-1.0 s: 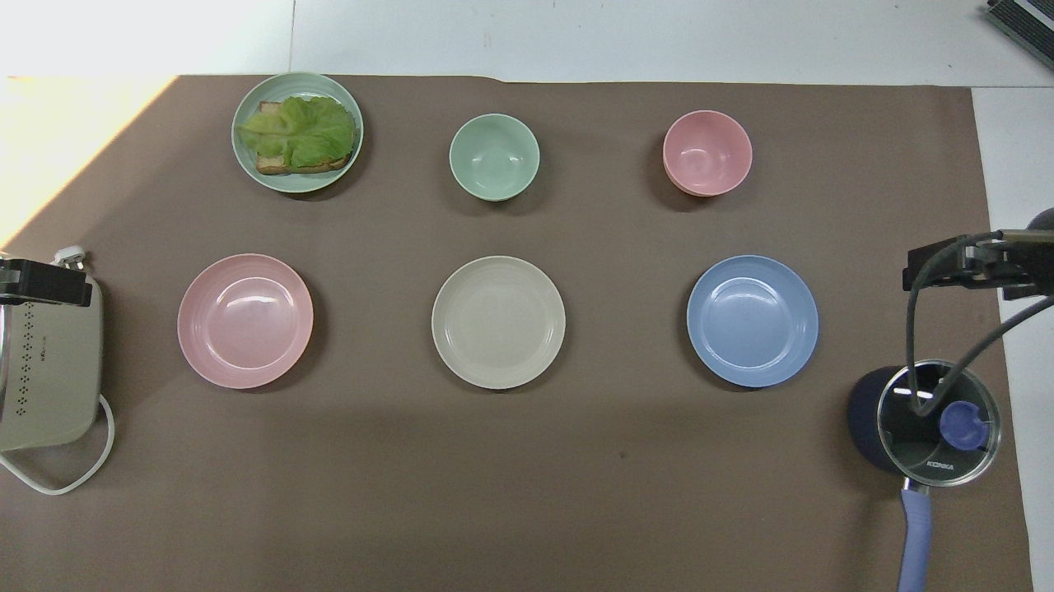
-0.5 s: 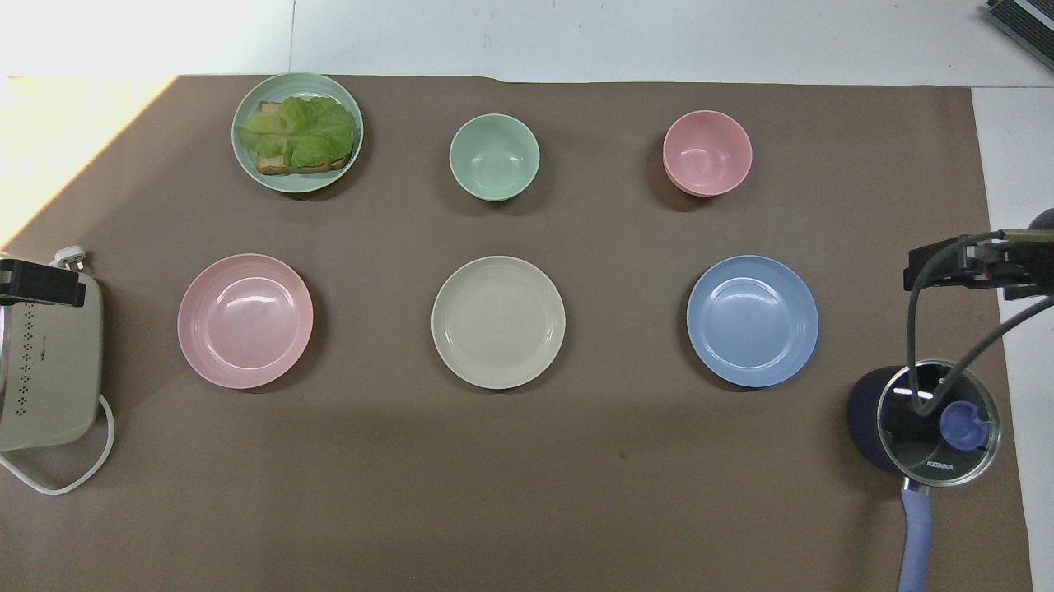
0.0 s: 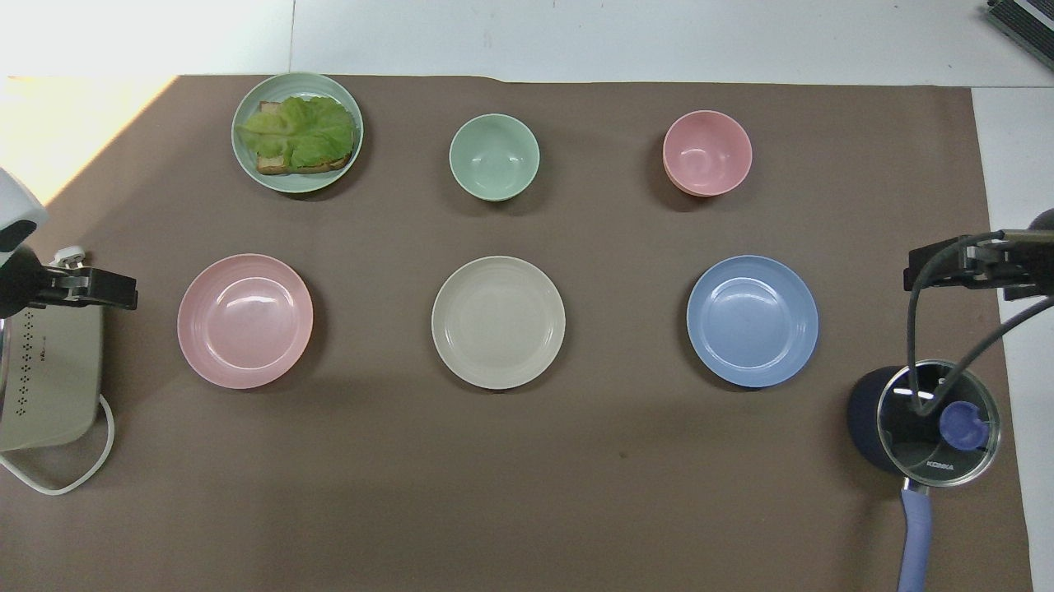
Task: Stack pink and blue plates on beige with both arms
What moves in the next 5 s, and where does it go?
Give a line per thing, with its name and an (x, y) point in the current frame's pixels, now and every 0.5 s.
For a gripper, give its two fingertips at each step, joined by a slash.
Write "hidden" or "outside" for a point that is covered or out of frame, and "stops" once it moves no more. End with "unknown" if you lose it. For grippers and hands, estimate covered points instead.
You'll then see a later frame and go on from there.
pink plate: (245, 321) (245, 321) (245, 321) (246, 320) (250, 321) (264, 333) (332, 310) (449, 315) (499, 320) stops
robot's left gripper: (129, 298)/(44, 298) (200, 310)/(136, 316) (203, 321)/(143, 335) (209, 334)/(154, 350) (191, 345)/(185, 347) (181, 348)/(179, 349) (267, 326)/(265, 327) (398, 332)/(395, 333) (435, 338)/(432, 339) (453, 333)/(429, 341) (391, 288)/(333, 304)
robot's right gripper: (1008, 288)/(913, 279) (1008, 288)/(913, 279) (1009, 288)/(914, 279) (1013, 288)/(918, 278) (1017, 281)/(921, 271) (1023, 280)/(928, 269) (1018, 260)/(927, 248) (950, 255)/(875, 250) (896, 266)/(831, 264) (852, 286)/(797, 286) (830, 306)/(792, 306)

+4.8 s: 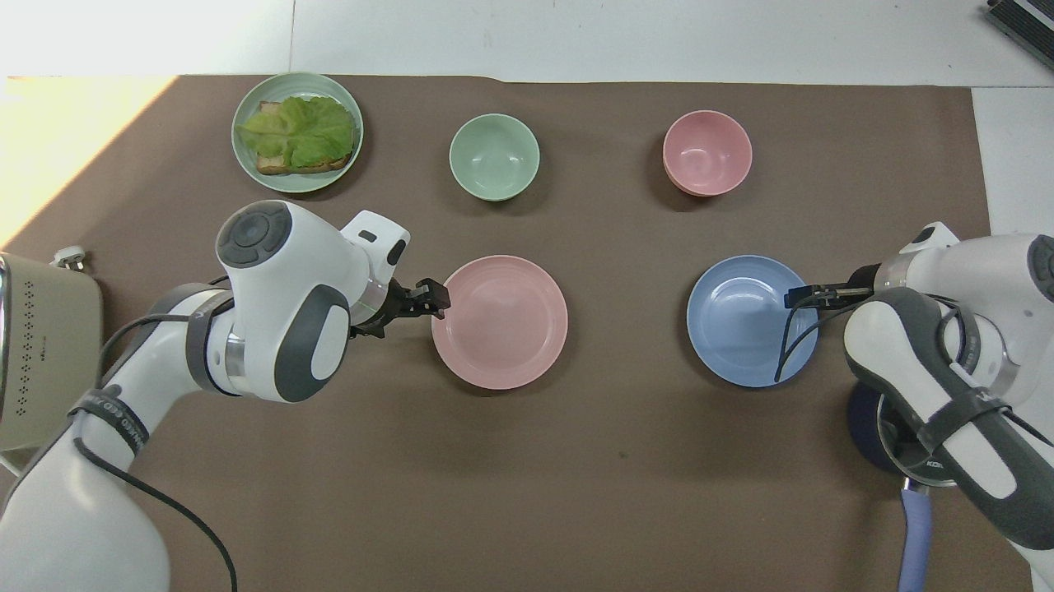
blue plate: (753, 321) (753, 321) (741, 299) (680, 287) (587, 296) (531, 318) (512, 321) (501, 319) stops
robot's left gripper: (440, 312)/(389, 329) (291, 246)/(227, 256) (174, 220)/(92, 226) (133, 228)/(44, 235) stops
robot's right gripper: (833, 300)/(788, 300) (814, 307)/(793, 307) (806, 295)/(803, 295) (753, 274)/(750, 274) (650, 293)/(647, 293) (598, 306)/(595, 307) (575, 315)/(572, 315) (578, 300)/(559, 301) (627, 282)/(566, 277) (812, 257)/(745, 234) (995, 262)/(909, 236)

